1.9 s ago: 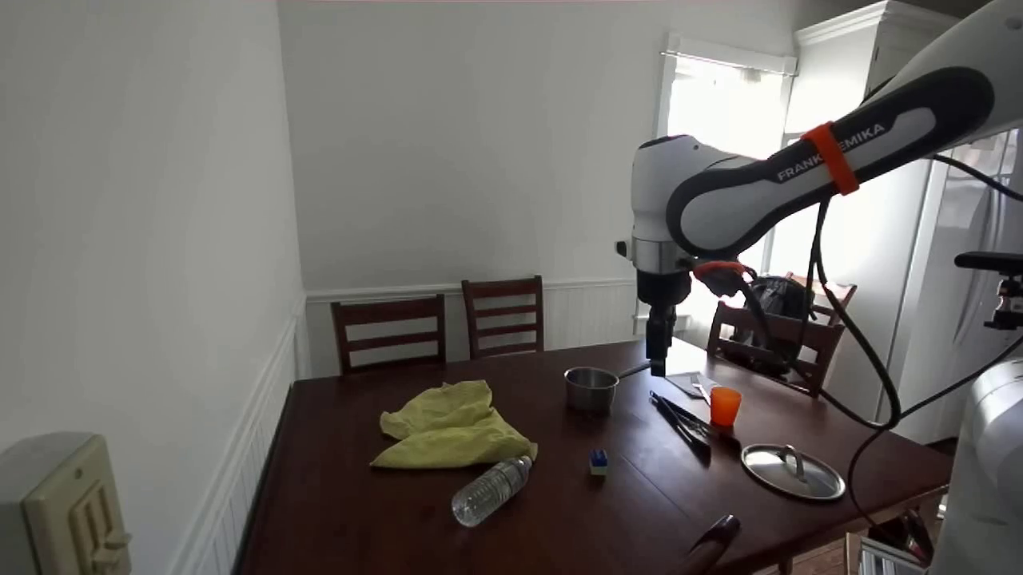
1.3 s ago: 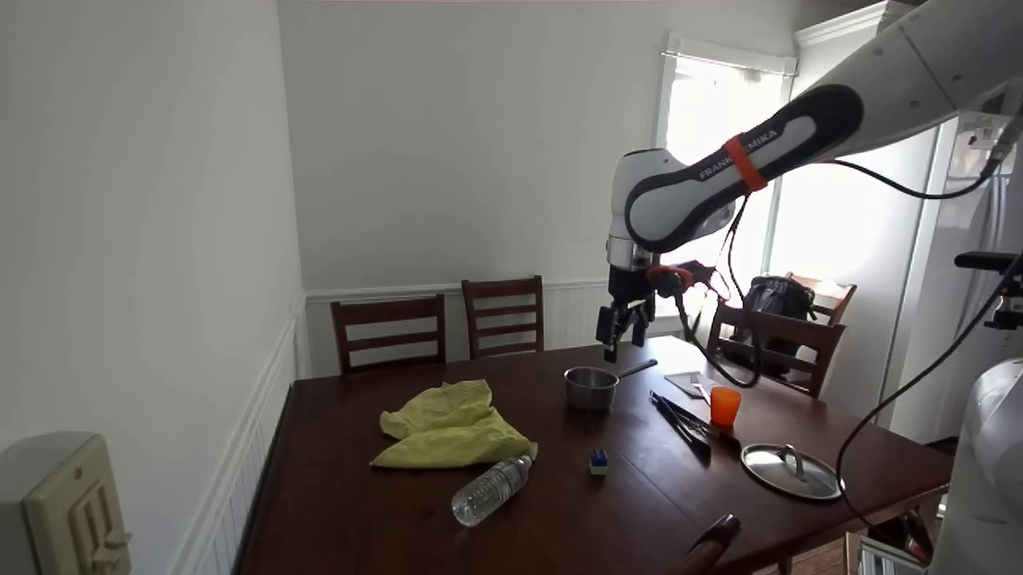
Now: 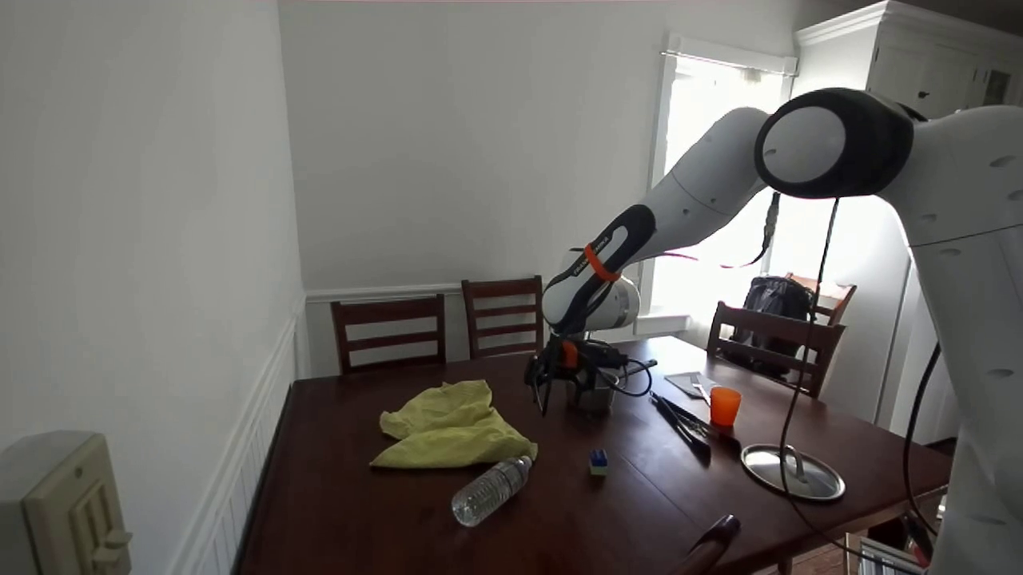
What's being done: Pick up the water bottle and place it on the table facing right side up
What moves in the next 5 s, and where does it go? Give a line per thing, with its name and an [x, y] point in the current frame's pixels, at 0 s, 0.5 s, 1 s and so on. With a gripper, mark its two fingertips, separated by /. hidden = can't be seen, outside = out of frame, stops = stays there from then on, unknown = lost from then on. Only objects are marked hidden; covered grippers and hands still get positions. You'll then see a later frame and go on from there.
gripper: [574, 403]/[536, 400] [576, 417]/[538, 403] [589, 434]/[552, 415] [574, 446]/[542, 427] [565, 462]/[533, 444] [565, 462]/[529, 448] [560, 470]/[529, 457] [549, 468]/[520, 455] [538, 471]/[515, 460] [532, 477]/[513, 468] [530, 478]/[510, 469]

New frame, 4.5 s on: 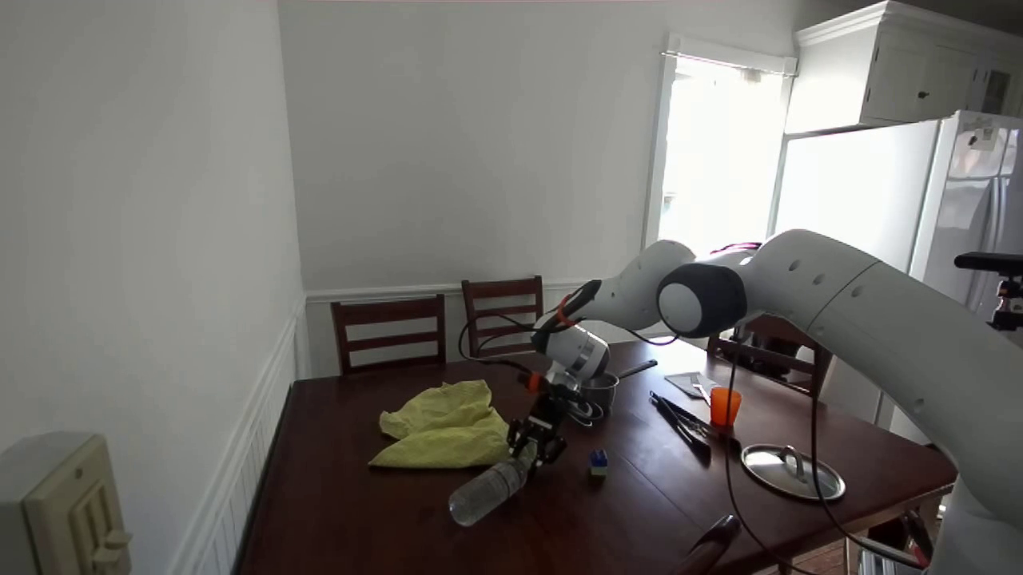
clear plastic water bottle: [489, 490] [488, 490] [488, 490] [488, 490] [488, 491] [489, 492] [490, 492] [488, 492] [475, 463] [471, 435] [489, 432]
gripper: [531, 477]/[512, 469] [530, 478]/[510, 469] [530, 471]/[509, 461] [532, 475]/[516, 468] [527, 472]/[516, 467] [533, 471]/[507, 460] [529, 468]/[518, 463] [529, 464]/[518, 459] [498, 418]/[484, 415] [485, 383]/[471, 379] [500, 389]/[487, 386]

